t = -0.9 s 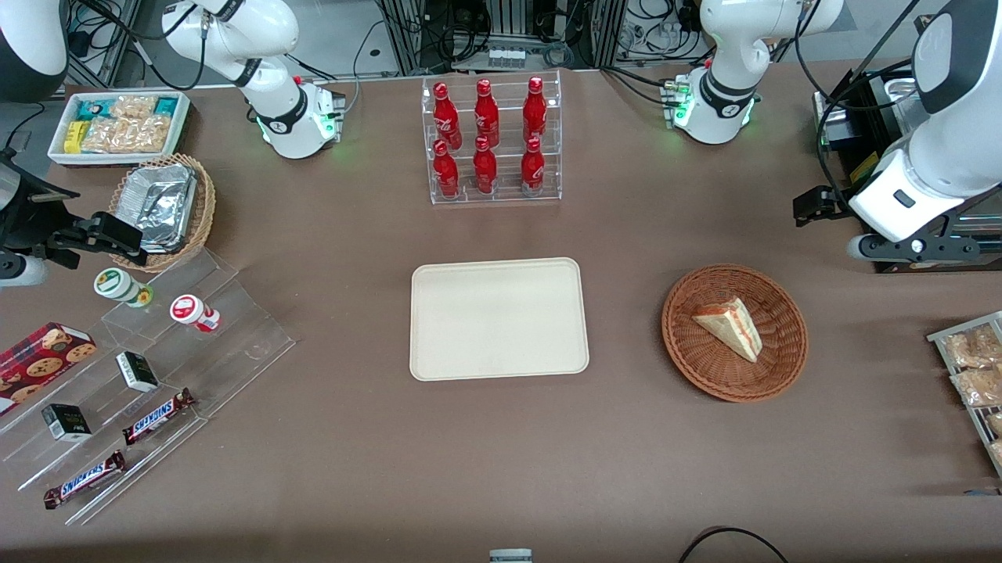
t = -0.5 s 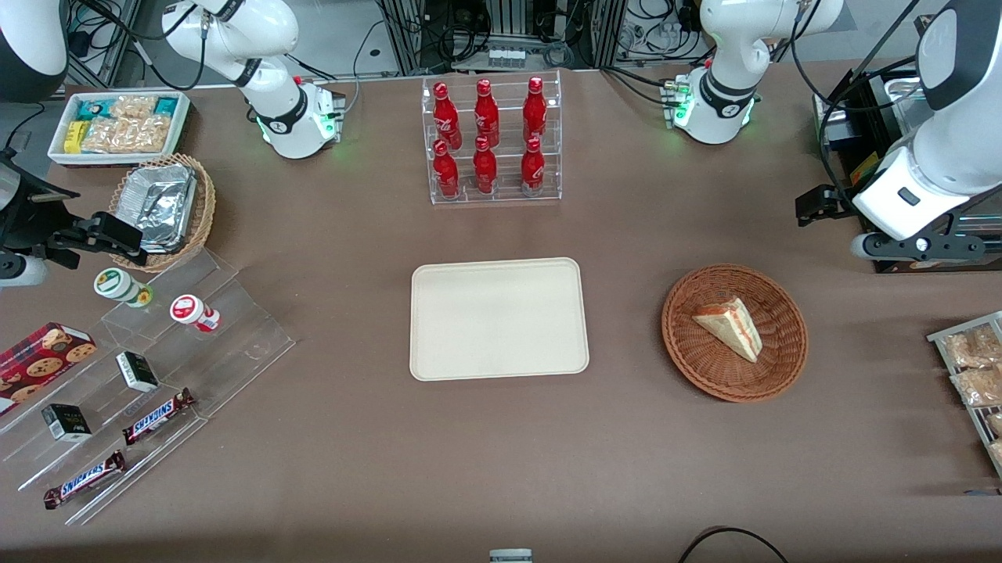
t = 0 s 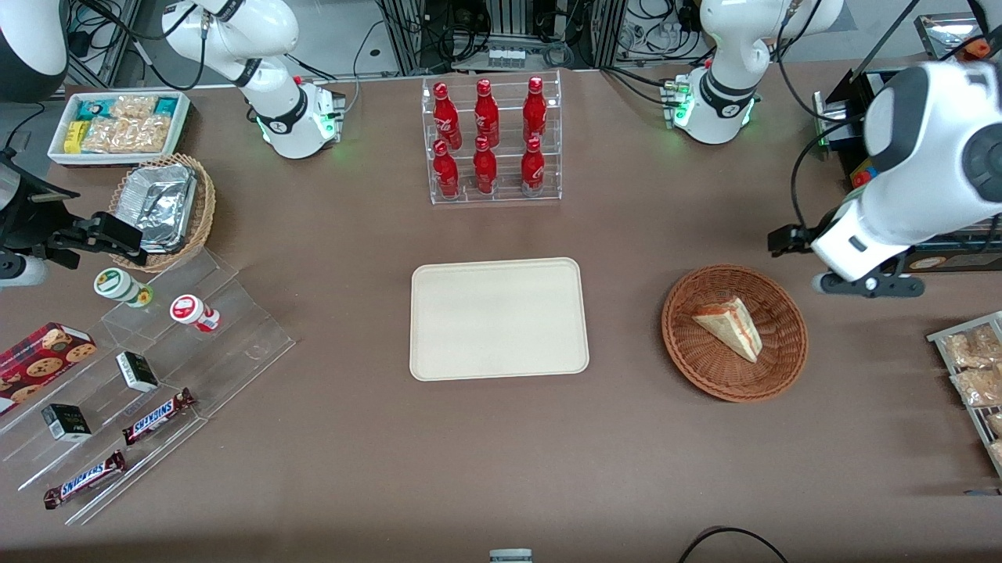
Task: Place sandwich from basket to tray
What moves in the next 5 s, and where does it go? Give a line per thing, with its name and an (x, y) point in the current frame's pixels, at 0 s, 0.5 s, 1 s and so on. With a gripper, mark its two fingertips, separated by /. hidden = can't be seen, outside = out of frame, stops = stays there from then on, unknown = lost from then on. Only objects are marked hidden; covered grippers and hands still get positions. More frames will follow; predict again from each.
triangular sandwich: (730, 327) (730, 327) (730, 327) (730, 327) (730, 327) (730, 327) (730, 327) (730, 329) (725, 333) (689, 333) (623, 335)
gripper: (777, 251)/(832, 253) (755, 273)/(805, 276) (744, 290)/(792, 285) (737, 317)/(773, 294) (733, 332)/(759, 299) (720, 330)/(745, 298) (714, 330)/(738, 298) (717, 322)/(730, 306) (721, 322)/(727, 314) (688, 317)/(693, 313) (610, 308)/(617, 306)

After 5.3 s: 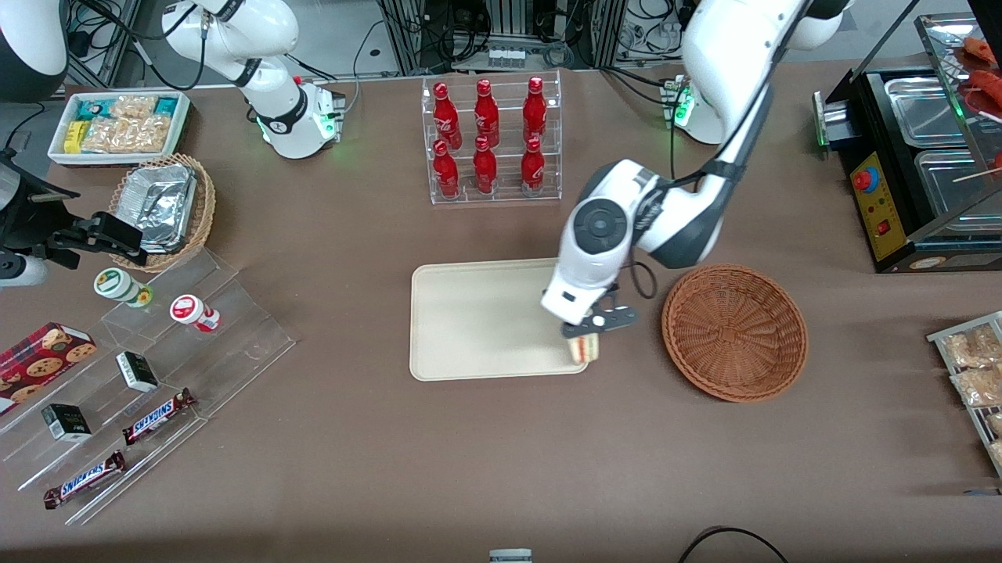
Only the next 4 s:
triangular sandwich: (582, 338) (522, 330) (508, 328) stops
gripper: (574, 305)/(581, 303) (515, 299)/(522, 298) (494, 300)/(500, 299) (499, 303)/(506, 302) (499, 305)/(507, 303) (481, 306)/(518, 298) (498, 302)/(545, 295) (582, 315)/(632, 308) (683, 305)/(737, 304)

